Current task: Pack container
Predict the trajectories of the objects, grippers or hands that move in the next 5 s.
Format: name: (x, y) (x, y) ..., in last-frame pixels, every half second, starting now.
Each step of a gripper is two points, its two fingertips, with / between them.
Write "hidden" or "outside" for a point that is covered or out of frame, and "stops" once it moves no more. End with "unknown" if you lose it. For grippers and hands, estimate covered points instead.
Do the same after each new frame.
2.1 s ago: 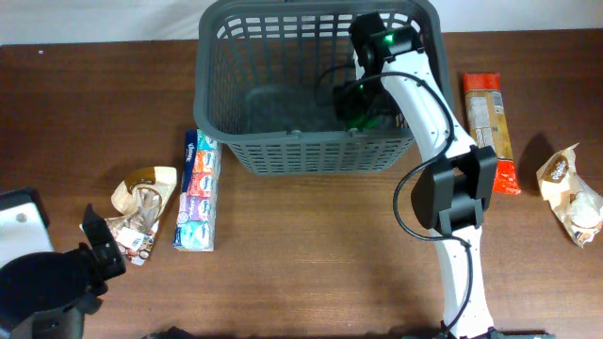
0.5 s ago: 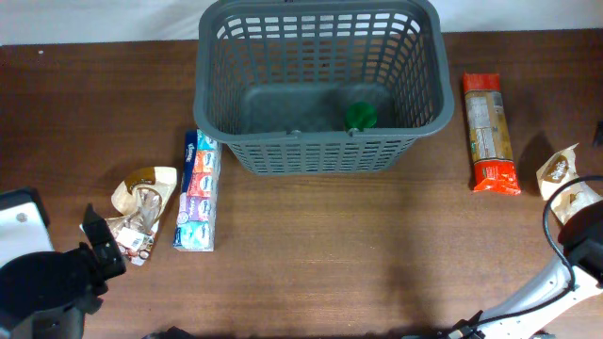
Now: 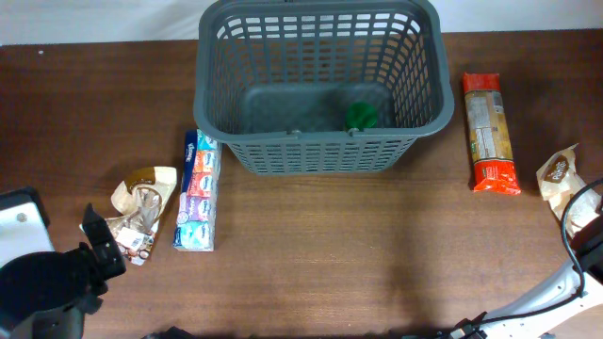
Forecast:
beige and brown paper pouch: (571, 196) (571, 196) (571, 196) (565, 194) (565, 179) hidden hidden (365, 40) (341, 98) (335, 110) (335, 110)
robot's right gripper: outside/(601, 209) (593, 174)/(574, 207) (577, 190)/(558, 221) (563, 204)/(563, 204) (578, 152)/(578, 152) outside outside (351, 38)/(351, 38) (351, 76)/(363, 77) (355, 20)/(383, 20) (545, 3)/(601, 24)

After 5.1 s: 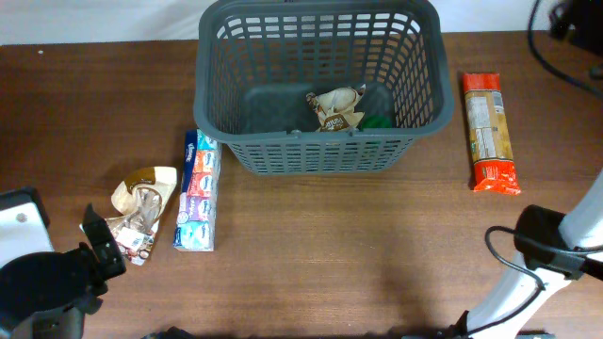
spaghetti packet with orange ends: (490, 134) (490, 134) (490, 134) (490, 134) (490, 133) (488, 132) (490, 125) (552, 33) (492, 29) (432, 24) (379, 27)
robot's right gripper: (557, 22)/outside (509, 88)/(560, 94) (483, 117)/(526, 120) (473, 132)/(513, 135) (468, 139)/(507, 142) (469, 143)/(502, 146) (488, 141)/(490, 141) (549, 39)/(551, 39) outside outside (375, 42)/(377, 41)

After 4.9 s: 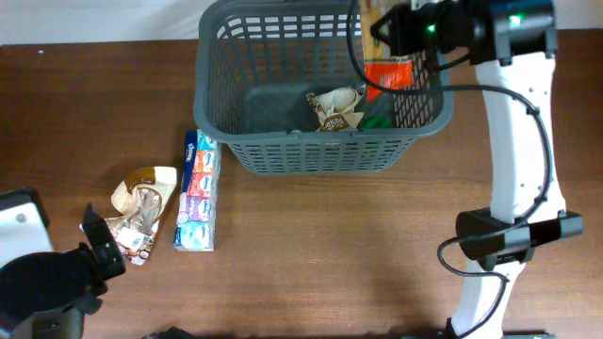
spaghetti packet with orange ends: (384, 21) (358, 51) (340, 71) (332, 95) (312, 110) stops
robot's left gripper: outside/(92, 213) outside/(92, 213) outside/(92, 213) outside/(92, 213) outside/(92, 213) outside/(92, 213) outside/(92, 213) outside/(92, 213) (34, 224)/(121, 205) (112, 227)/(180, 220) (132, 163)/(174, 142)
robot's right gripper: (377, 32)/(379, 32) (358, 73)/(360, 72) (356, 95)/(357, 93) (347, 100)/(362, 84) (339, 56)/(371, 29) outside outside (567, 120)/outside (559, 130)/outside stops

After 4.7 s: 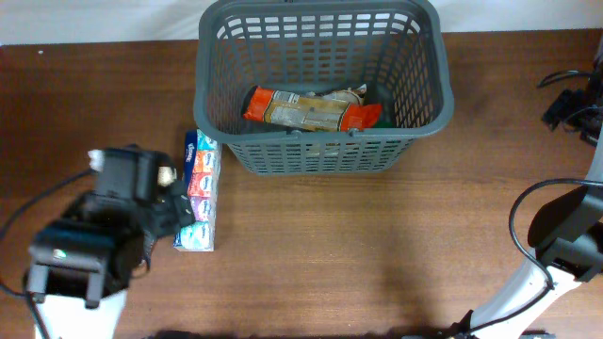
multicoloured tissue multipack: (198, 191) (198, 191) (198, 191) (198, 191) (198, 191) (198, 191) (198, 191) (198, 189) (196, 180) (149, 137) (202, 94)
robot's left gripper: (114, 219)/(176, 201) (142, 151)/(184, 143) (135, 185)/(182, 176) (164, 182)/(209, 182) (179, 184)/(222, 186) (187, 193)/(219, 194) (189, 192)/(217, 192) (202, 190)/(203, 190) (197, 181)/(199, 181) (150, 143)/(152, 143) (81, 73)/(83, 72)

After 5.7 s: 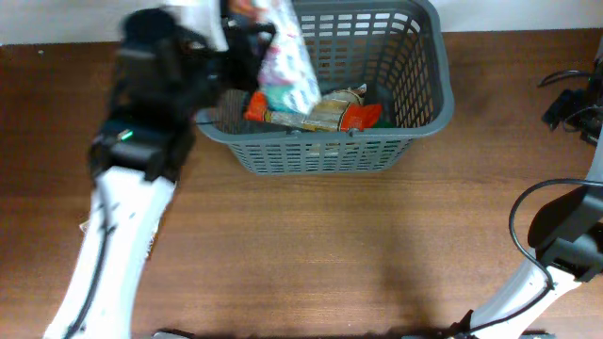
multicoloured tissue multipack: (276, 34) (295, 53) (297, 82) (296, 102) stops
robot's left gripper: (272, 32)/(274, 32) (296, 59)/(300, 59) (276, 64)/(303, 63) (254, 24)/(292, 26) (88, 105)/(156, 84) (63, 182)/(127, 159) (113, 192)/(167, 195) (104, 184)/(157, 182) (120, 208)/(165, 207) (119, 193)/(163, 195) (128, 207)/(171, 209)

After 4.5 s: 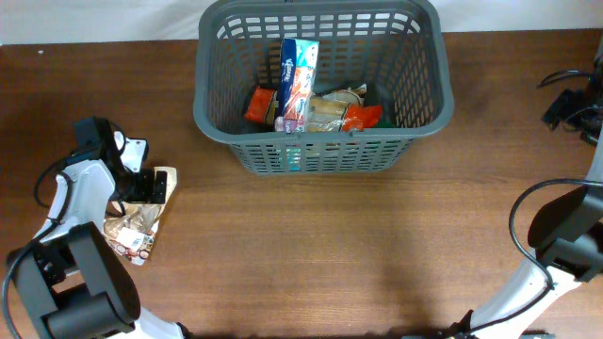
tan pouch with clear window and white label: (136, 214) (136, 210) (136, 207) (161, 173) (224, 95) (280, 37) (307, 63) (325, 89) (332, 100) stops
robot's left gripper: (119, 193)/(163, 195) (128, 207)/(171, 209) (149, 207)/(150, 207) (139, 178)/(139, 178) (191, 6)/(191, 6) outside (311, 45)/(313, 47) (293, 46)/(327, 71) (206, 12)/(266, 44) (99, 91)/(175, 114) (78, 222)/(160, 234)

